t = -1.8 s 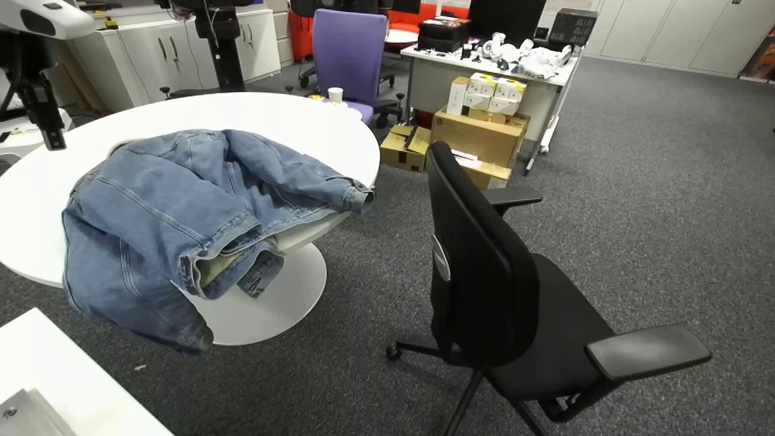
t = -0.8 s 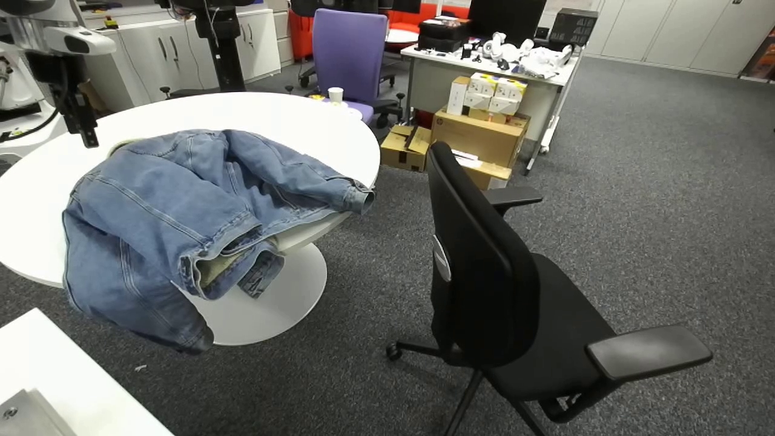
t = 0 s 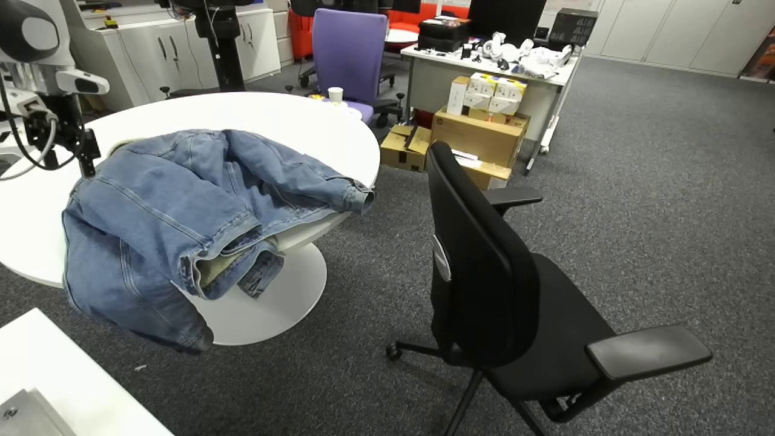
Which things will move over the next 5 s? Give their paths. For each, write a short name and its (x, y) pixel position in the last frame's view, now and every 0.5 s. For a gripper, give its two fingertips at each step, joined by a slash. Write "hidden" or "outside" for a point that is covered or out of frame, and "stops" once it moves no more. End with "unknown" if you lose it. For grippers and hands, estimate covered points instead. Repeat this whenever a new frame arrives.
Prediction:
blue denim jacket: (194, 222) (194, 222) (194, 222) (194, 222) (194, 222) (194, 222) (194, 222) (194, 222) (194, 222) (202, 221) (228, 219)
gripper: (91, 176)/(57, 168) (86, 197)/(44, 195) (90, 197)/(44, 197) (81, 182)/(32, 194) (79, 183)/(31, 196) (80, 183)/(31, 196) (127, 181)/(84, 192) (130, 182)/(88, 190) (118, 199)/(90, 205) (151, 196)/(148, 197) (207, 166)/(204, 167)

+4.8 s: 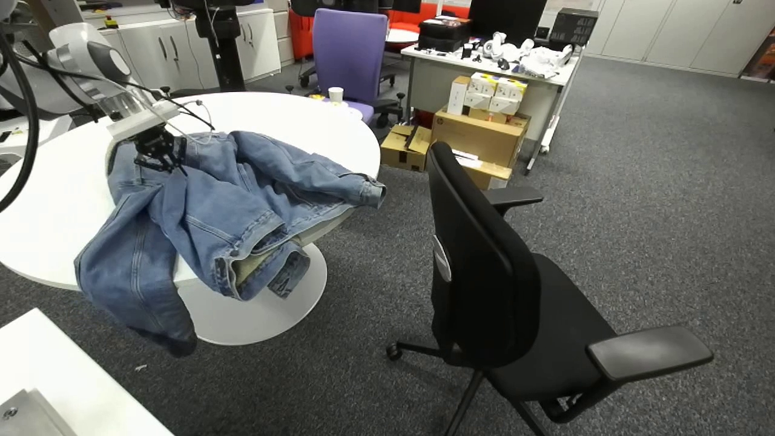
blue denim jacket: (212, 219) (257, 218) (280, 218) stops
gripper: (184, 180)/(181, 181) (239, 148)/(237, 150) (247, 145)/(238, 153) (239, 144)/(223, 159) (228, 133)/(201, 154) (205, 132)/(171, 140) (207, 133)/(173, 141) (216, 137)/(182, 139) (172, 149)/(134, 151) (156, 149)/(118, 153) (200, 149)/(169, 156)

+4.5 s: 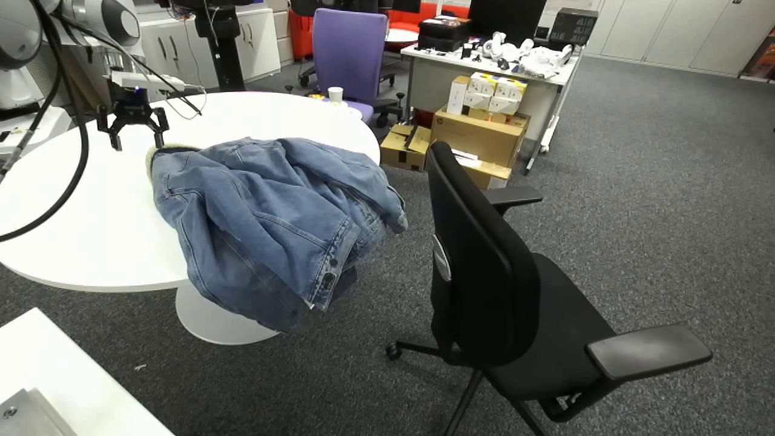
blue denim jacket: (276, 220) (276, 220) (275, 221) (274, 221) (272, 223) (270, 224) (267, 227) (262, 231) stops
gripper: (159, 149)/(122, 153) (201, 149)/(170, 156) (201, 158)/(181, 163) (184, 166)/(182, 167) (174, 177)/(172, 177) (164, 172)/(162, 172) (159, 188)/(157, 189) (148, 205)/(146, 206) (147, 204)/(142, 206) (156, 201)/(129, 212) (156, 186)/(118, 202)

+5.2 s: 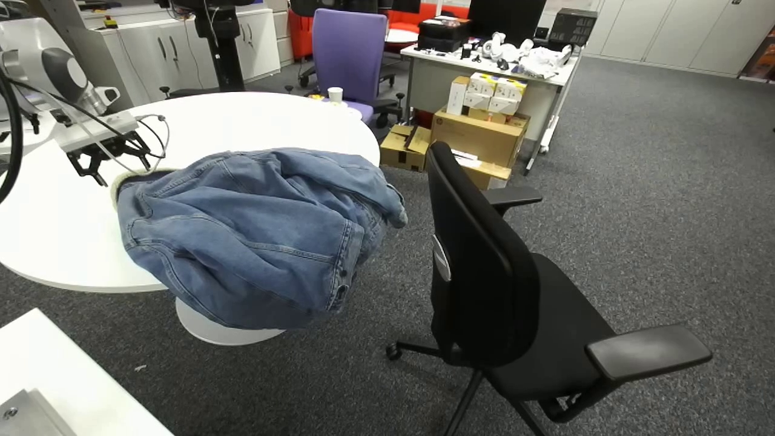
gripper: (147, 170)/(109, 185) (145, 170)/(109, 180) (138, 173)/(105, 177) (144, 170)/(115, 174) (150, 179)/(123, 185) (144, 176)/(117, 183) (144, 178)/(117, 185) (165, 187)/(141, 195) (168, 190)/(157, 195) (167, 185)/(163, 187) (171, 160)/(167, 162)

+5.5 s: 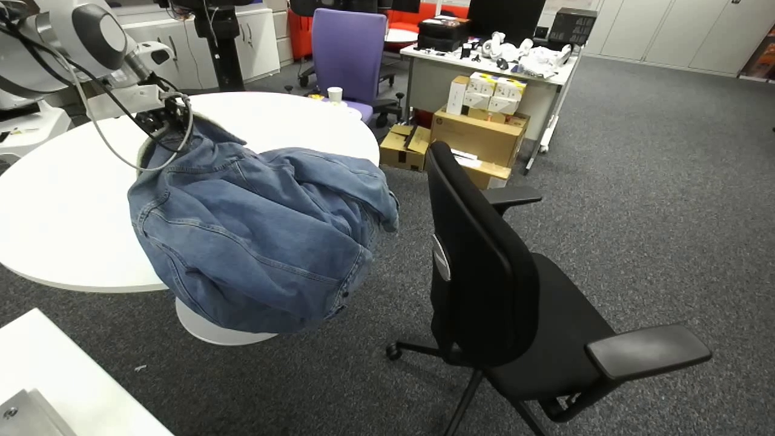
blue denim jacket: (257, 229) (268, 243) (279, 257) (300, 274) (321, 291) (331, 301) (317, 297) (316, 287) (362, 248) (382, 228) (386, 221)
gripper: (190, 142)/(186, 143) (209, 163)/(205, 163) (258, 186)/(254, 184) (307, 167)/(303, 165) (315, 173)/(311, 170) (315, 170)/(311, 167) (305, 180)/(302, 177) (315, 154)/(315, 150) (380, 137)/(381, 133) (405, 81)/(406, 76) (414, 57)/(415, 52)

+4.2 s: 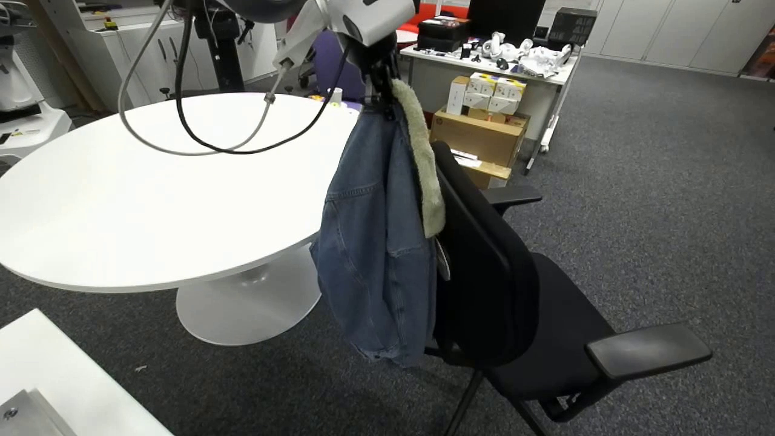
blue denim jacket: (380, 233) (384, 225) (387, 218) (379, 202) (378, 170) (393, 137) (419, 137) (448, 153) (477, 169) (496, 209) (500, 266)
black office chair: (523, 297) (523, 297) (523, 297) (523, 297) (523, 297) (523, 297) (526, 298) (531, 299) (535, 301) (541, 303) (547, 304)
gripper: (395, 120)/(396, 115) (413, 60)/(414, 54) (414, 57)/(416, 52) (389, 73)/(391, 68) (395, 4)/outside outside outside outside outside (634, 41)/(640, 34) (559, 129)/(564, 126)

